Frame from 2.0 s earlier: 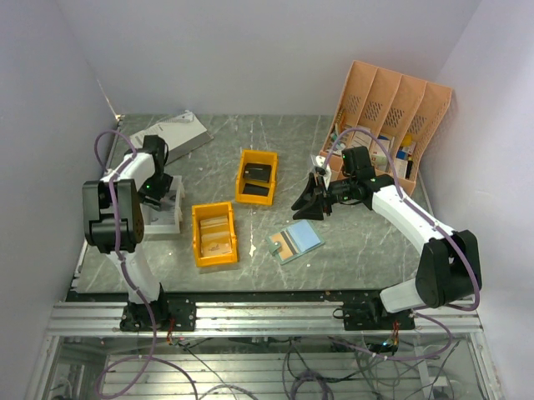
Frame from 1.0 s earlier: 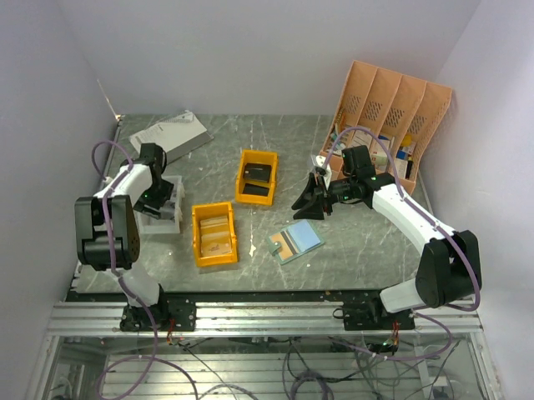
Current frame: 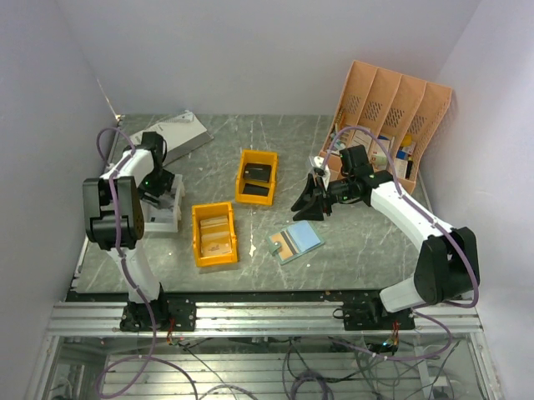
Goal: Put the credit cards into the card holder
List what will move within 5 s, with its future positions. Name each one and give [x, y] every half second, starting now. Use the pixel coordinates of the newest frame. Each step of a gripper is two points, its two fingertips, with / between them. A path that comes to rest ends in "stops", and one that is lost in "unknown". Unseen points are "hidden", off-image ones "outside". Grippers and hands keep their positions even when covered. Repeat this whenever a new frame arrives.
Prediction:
robot's left gripper: [159, 208]/[168, 192] [157, 203]/[166, 187] [161, 211]/[168, 198] [159, 218]/[165, 208] [159, 220]/[167, 206] [159, 218]/[167, 204] [159, 224]/[166, 213] [158, 214]/[165, 204] [153, 210]/[162, 195] [158, 208]/[166, 192] [162, 203]/[168, 189]

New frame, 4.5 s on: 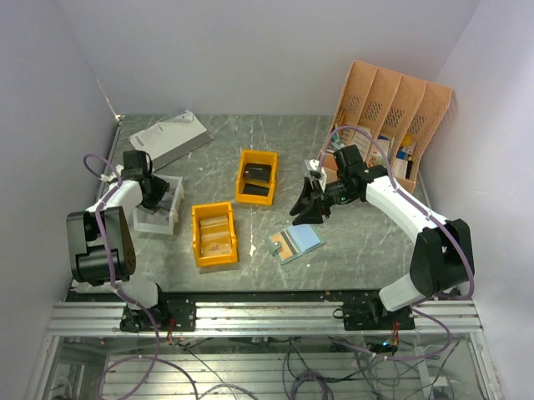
white plastic bin: [158, 204] [157, 205] [157, 205] [157, 203] [157, 200] [158, 199] [159, 198] [160, 198] [163, 198] [174, 202] [174, 202]
silver credit card with black stripe: [161, 201] [161, 201] [161, 201] [161, 198] [161, 196] [161, 195] [162, 195] [162, 195] [165, 194] [176, 199] [176, 199]
robot's left gripper: [158, 207]/[166, 192] [162, 203]/[168, 188] [159, 195]/[165, 180] [158, 205]/[164, 188] [159, 200]/[166, 183] [166, 185]/[171, 172] [170, 177]/[173, 171] [165, 189]/[166, 188] [173, 200]/[173, 200] [181, 194]/[181, 194] [173, 205]/[176, 196]
robot's right gripper: [292, 223]/[290, 214] [292, 223]/[290, 214] [292, 223]/[290, 214] [292, 223]/[289, 214] [292, 223]/[289, 214] [292, 223]/[289, 215] [292, 223]/[289, 215] [291, 224]/[288, 215] [291, 223]/[289, 214] [275, 221]/[272, 211] [270, 218]/[268, 208]

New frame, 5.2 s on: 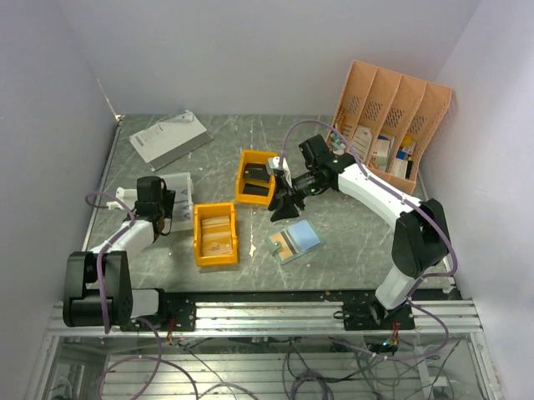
white plastic bin: [174, 202] [172, 205] [170, 207] [170, 206] [170, 203] [171, 199] [174, 194] [176, 190] [177, 186] [179, 182] [180, 180]
silver credit card with black stripe: [176, 199] [174, 200] [173, 202] [173, 202] hidden hidden hidden hidden hidden [182, 180] [182, 179]
robot's left gripper: [170, 203]/[172, 192] [170, 204]/[171, 193] [172, 208]/[174, 197] [172, 203]/[174, 193] [172, 197]/[174, 187] [174, 187]/[175, 180] [177, 191]/[178, 185] [176, 182]/[177, 180] [180, 176]/[180, 176] [183, 175]/[183, 175] [183, 166]/[183, 166]

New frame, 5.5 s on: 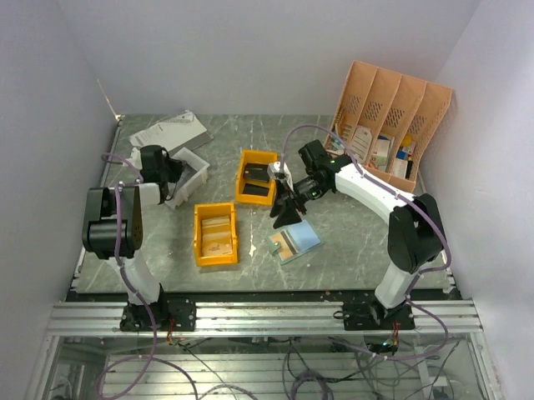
white plastic bin: [180, 178] [182, 176] [183, 174] [188, 175] [190, 177] [192, 181] [193, 183] stops
robot's left gripper: [185, 163]/[185, 163] [188, 164]/[188, 164] [192, 164]/[192, 164] [203, 171]/[203, 171] [189, 178]/[189, 178] [196, 187]/[196, 187] [206, 201]/[206, 201] [154, 182]/[157, 179] [163, 188]/[168, 183] [163, 189]/[168, 184] [160, 190]/[165, 186]
robot's right gripper: [273, 227]/[270, 217] [221, 174]/[223, 165] [204, 177]/[206, 174] [215, 170]/[216, 166] [216, 181]/[218, 177] [224, 179]/[225, 174] [224, 181]/[225, 176] [206, 171]/[208, 164] [193, 193]/[196, 177] [191, 193]/[194, 174] [191, 189]/[193, 171]

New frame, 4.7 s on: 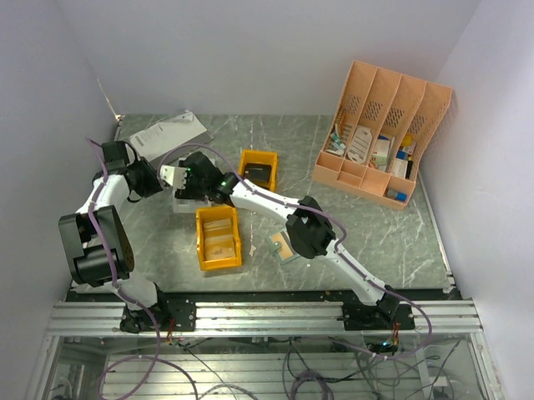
white plastic bin: [194, 186] [194, 186] [195, 185] [196, 184] [197, 182] [197, 181] [196, 179] [197, 177] [199, 174] [203, 173] [206, 171]
robot's right gripper: [191, 189]/[194, 171] [191, 189]/[193, 172] [193, 182]/[194, 173] [192, 184]/[194, 172] [195, 180]/[197, 169] [195, 177]/[197, 167] [194, 172]/[196, 164] [196, 167]/[197, 162] [202, 160]/[203, 156] [207, 159]/[207, 156] [207, 158]/[207, 157]

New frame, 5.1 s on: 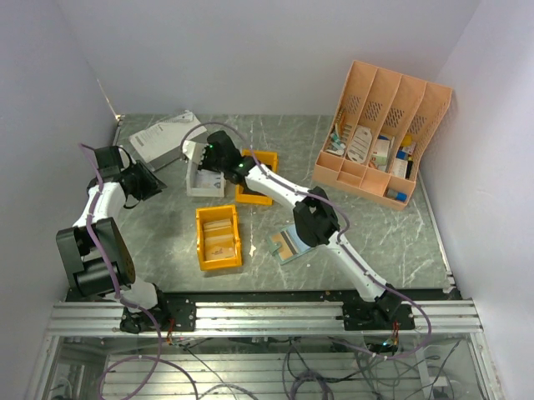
robot's left gripper: [161, 190]/[165, 186] [167, 170]/[170, 167] [175, 153]/[175, 141] [191, 146]/[193, 140] [205, 143]/[205, 143] [202, 142]/[202, 142] [201, 140]/[201, 140] [201, 141]/[204, 139] [207, 143]/[208, 142] [209, 146]/[209, 146] [206, 147]/[206, 147]
robot's right gripper: [206, 158]/[206, 157] [203, 140]/[204, 139] [216, 144]/[217, 143] [214, 139]/[214, 139] [215, 143]/[215, 143] [214, 145]/[216, 144] [202, 153]/[206, 147] [205, 154]/[206, 153] [208, 156]/[208, 156] [206, 151]/[207, 149] [199, 162]/[203, 155]

